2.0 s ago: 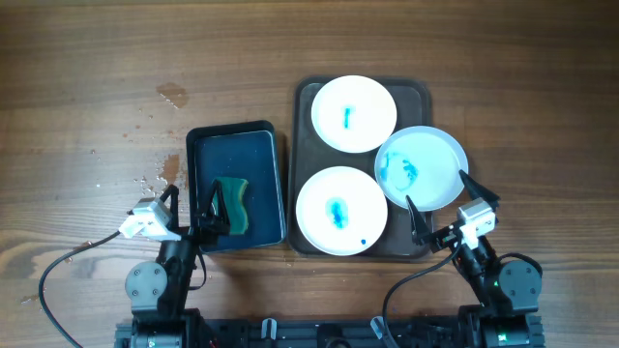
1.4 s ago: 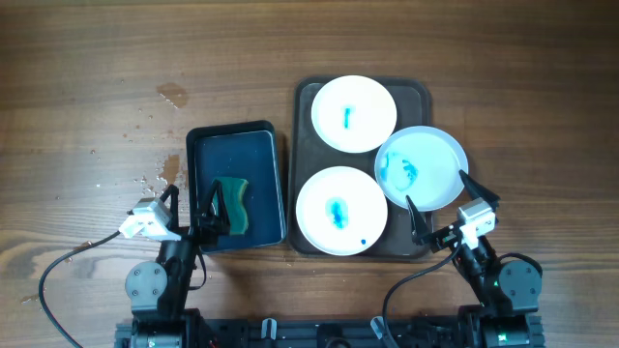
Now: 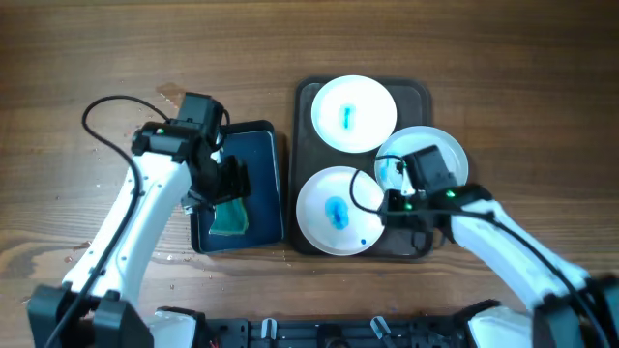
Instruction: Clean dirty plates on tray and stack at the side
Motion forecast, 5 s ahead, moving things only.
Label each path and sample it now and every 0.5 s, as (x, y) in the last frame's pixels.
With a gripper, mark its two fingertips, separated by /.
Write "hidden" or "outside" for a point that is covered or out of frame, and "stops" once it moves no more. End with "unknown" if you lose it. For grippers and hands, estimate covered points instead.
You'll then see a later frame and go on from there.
green sponge: (229, 206) (231, 205) (233, 196) (230, 205) (236, 204) (313, 173) (341, 202) (348, 202) (334, 206) (361, 203) (346, 198)
robot's left gripper: (210, 202)/(246, 192) (229, 210)/(234, 208) (218, 190)/(237, 185) (218, 201)/(240, 194) (225, 203)/(225, 203) (321, 168)/(321, 168) (315, 193)/(315, 193) (377, 210)/(377, 210) (303, 194)/(303, 194) (367, 206)/(367, 206) (304, 197)/(304, 197)
robot's right gripper: (380, 213)/(395, 215) (384, 209)/(384, 210) (385, 211)/(385, 211) (385, 211)/(385, 211) (384, 211)/(386, 211) (383, 208)/(384, 208) (380, 209)/(380, 209) stops

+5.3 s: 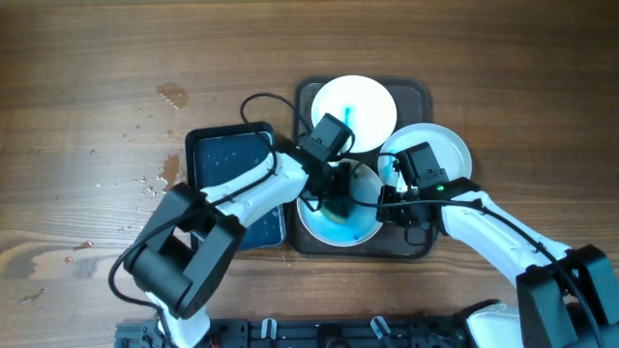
green sponge: (338, 195) (298, 186) (259, 178) (237, 196) (233, 201) stops
white plate with blue blot: (341, 202) (340, 204) (339, 206) (344, 197) (293, 166) (258, 155) (247, 153) (274, 162) (323, 182) (334, 197) (340, 206)
robot's left gripper: (349, 193)/(349, 193) (355, 214)/(355, 214) (281, 172)/(281, 172) (219, 198)/(239, 190) (135, 192)/(176, 157) stops
robot's right gripper: (383, 212)/(383, 212) (382, 213)/(382, 213) (382, 213)/(382, 213) (390, 210)/(391, 210) (336, 148)/(337, 148) (295, 151)/(295, 151) (283, 148)/(283, 148) (307, 148)/(308, 148) (363, 213)/(369, 215) (354, 172)/(370, 161) (354, 168)/(361, 162)

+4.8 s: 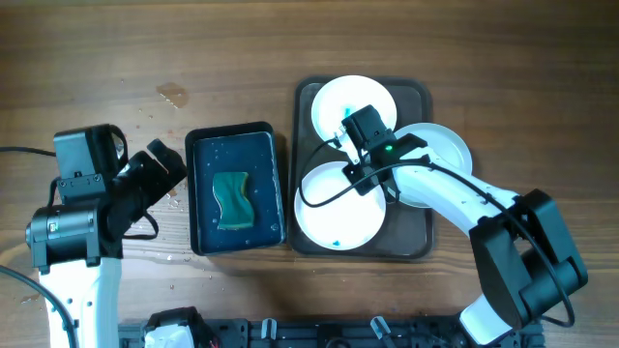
green sponge: (233, 201) (233, 201) (233, 201) (233, 201) (233, 201) (231, 199) (248, 183) (283, 179) (303, 190) (260, 196) (218, 202)
white plate with blue blot: (340, 205) (340, 205) (342, 199) (342, 203) (333, 202) (337, 199) (337, 199) (334, 199) (331, 198) (333, 194) (301, 172)
robot's left gripper: (135, 193)/(176, 158) (135, 193)/(176, 158) (138, 192)/(179, 157) (138, 192)/(179, 157) (162, 193)/(201, 166) (236, 206)/(237, 205) (236, 182)/(236, 181) (321, 196)/(322, 196) (292, 193)/(292, 193) (213, 176)/(213, 175) (175, 194)/(213, 165)
robot's right gripper: (360, 171)/(365, 167) (362, 179)/(362, 179) (383, 211)/(389, 213) (376, 202)/(389, 199) (379, 206)/(379, 206) (379, 206)/(380, 206) (379, 206)/(380, 206) (379, 206)/(379, 206) (375, 206)/(375, 206) (374, 199)/(374, 199) (345, 145)/(345, 145)

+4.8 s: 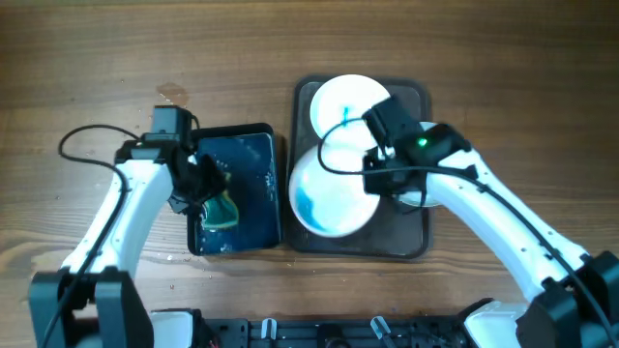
white plate with blue blot: (336, 189) (249, 146) (249, 142) (251, 143) (253, 143) (268, 124) (294, 115) (441, 150) (488, 161) (477, 166) (477, 166)
robot's left gripper: (204, 201)/(225, 188) (147, 198)/(185, 163) stops
robot's right gripper: (380, 182)/(380, 182) (295, 128)/(295, 128) (283, 136)/(283, 136) (267, 134)/(267, 134) (266, 133)/(266, 133) (302, 108)/(302, 108) (261, 159)/(261, 159) (594, 134)/(594, 134) (519, 191)/(520, 192) (464, 152)/(489, 164) (465, 185)/(465, 185)

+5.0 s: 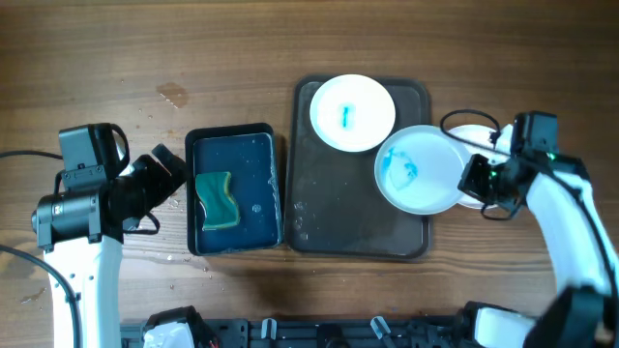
green sponge: (217, 201) (217, 201) (220, 205) (220, 204) (221, 204) (216, 185) (286, 173) (328, 179) (342, 189) (299, 182) (233, 191)
light blue plate: (422, 169) (357, 205) (357, 205) (357, 205) (357, 205) (357, 205) (355, 199) (351, 194) (351, 192) stops
robot's left gripper: (145, 201)/(183, 166) (173, 190)/(211, 161) (223, 214)/(224, 214) (207, 188)/(221, 182) (205, 193)/(222, 187) (216, 199)/(216, 199) (263, 159)/(263, 159) (347, 196)/(347, 196) (372, 193)/(372, 193) (326, 188)/(326, 188) (215, 205)/(220, 203)
robot's right gripper: (465, 185)/(465, 185) (399, 214)/(408, 217) (404, 181)/(415, 182) (404, 180)/(415, 181) (409, 184)/(425, 186) (392, 179)/(405, 181) (396, 199)/(396, 199) (396, 199)/(396, 199) (397, 200)/(397, 200) stops

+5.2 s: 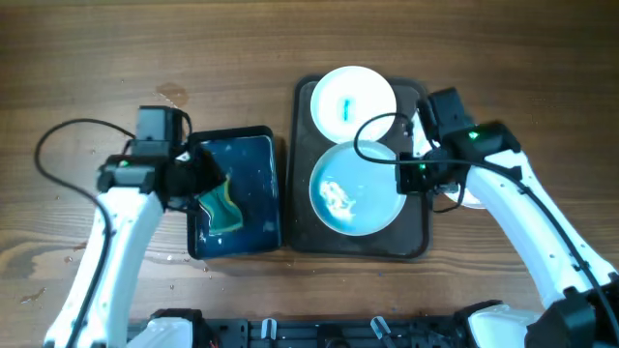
light blue plate: (358, 188) (272, 161) (251, 165) (258, 159) (255, 158) (279, 156) (449, 171) (476, 165) stops
white plate with blue streak: (353, 106) (353, 106) (353, 106) (353, 106) (353, 106) (353, 106) (353, 106) (353, 106) (359, 117) (364, 153) (356, 194)
robot's left gripper: (198, 189)/(221, 174) (137, 182)/(183, 154) (131, 183)/(178, 154) (131, 183)/(178, 154) (131, 183)/(178, 154) (129, 184)/(176, 153) (129, 184)/(176, 153) (129, 184)/(176, 153) (129, 184)/(176, 153) (131, 183)/(178, 153) (208, 204)/(226, 196)
robot's right gripper: (404, 185)/(405, 185) (309, 144)/(309, 144) (278, 158)/(278, 158) (277, 151)/(277, 151) (273, 149)/(274, 149) (309, 130)/(310, 130) (527, 190)/(527, 190) (431, 120)/(452, 122) (389, 114)/(390, 114) (405, 186)/(405, 186) (408, 167)/(423, 169)

